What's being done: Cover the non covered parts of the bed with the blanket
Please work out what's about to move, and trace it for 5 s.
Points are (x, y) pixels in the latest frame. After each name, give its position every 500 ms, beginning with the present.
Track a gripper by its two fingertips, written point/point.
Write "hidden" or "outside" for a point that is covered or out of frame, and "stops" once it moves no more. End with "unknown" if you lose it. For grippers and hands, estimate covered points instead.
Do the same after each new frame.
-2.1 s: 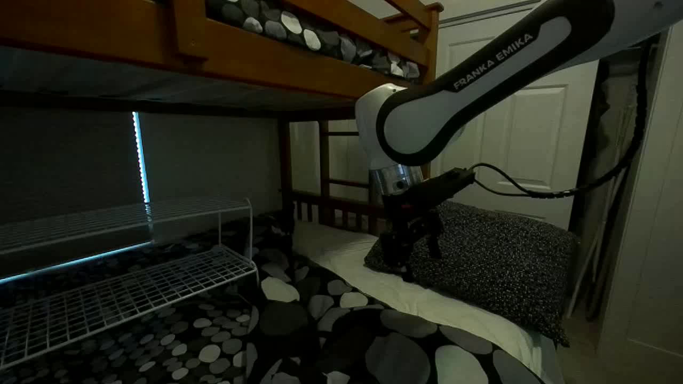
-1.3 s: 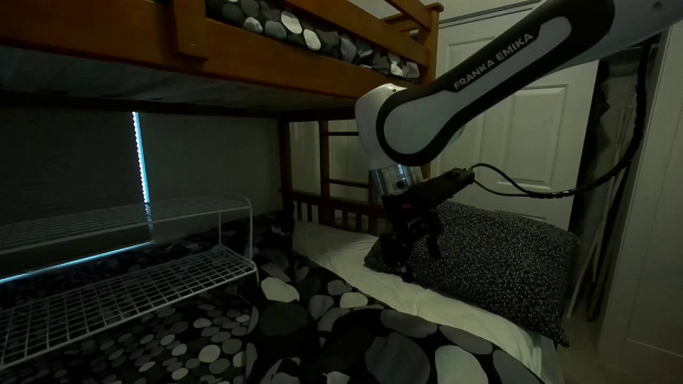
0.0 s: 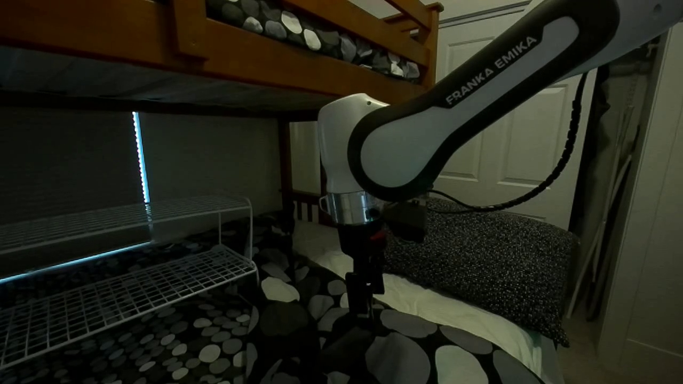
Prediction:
black polka-dot blanket: (254, 322) (254, 322) (254, 322) (254, 322) (254, 322) (254, 322) (257, 321) (265, 321) (273, 318) (284, 314) (297, 311)
gripper: (378, 293)/(369, 326) (364, 280)/(358, 312) (336, 309)/(338, 341) (304, 345)/(317, 378) (304, 376)/outside outside (357, 344)/(358, 345) (438, 337)/(438, 338) (471, 299)/(471, 300) (472, 296)/(472, 297) (479, 259)/(478, 260)

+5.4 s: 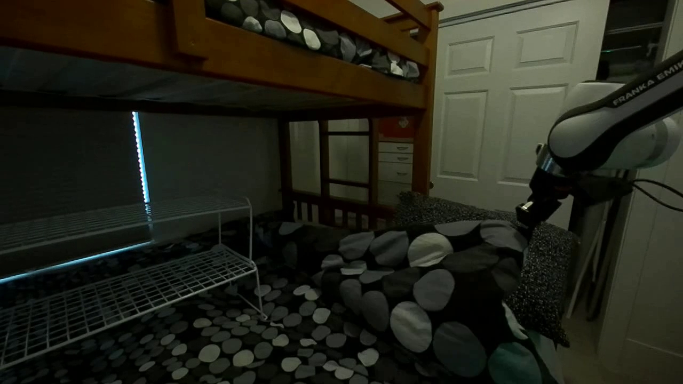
black polka-dot blanket: (307, 308) (327, 304) (333, 303) (338, 302) (342, 302) stops
gripper: (523, 236)/(522, 237) (590, 236)/(589, 236) (589, 236)/(587, 237) (591, 217)/(589, 217) (617, 226)/(615, 226) (627, 229)/(620, 230) (654, 225)/(625, 233) (649, 221)/(615, 233) (607, 237)/(582, 248) (578, 229)/(562, 243) (553, 209)/(539, 223)

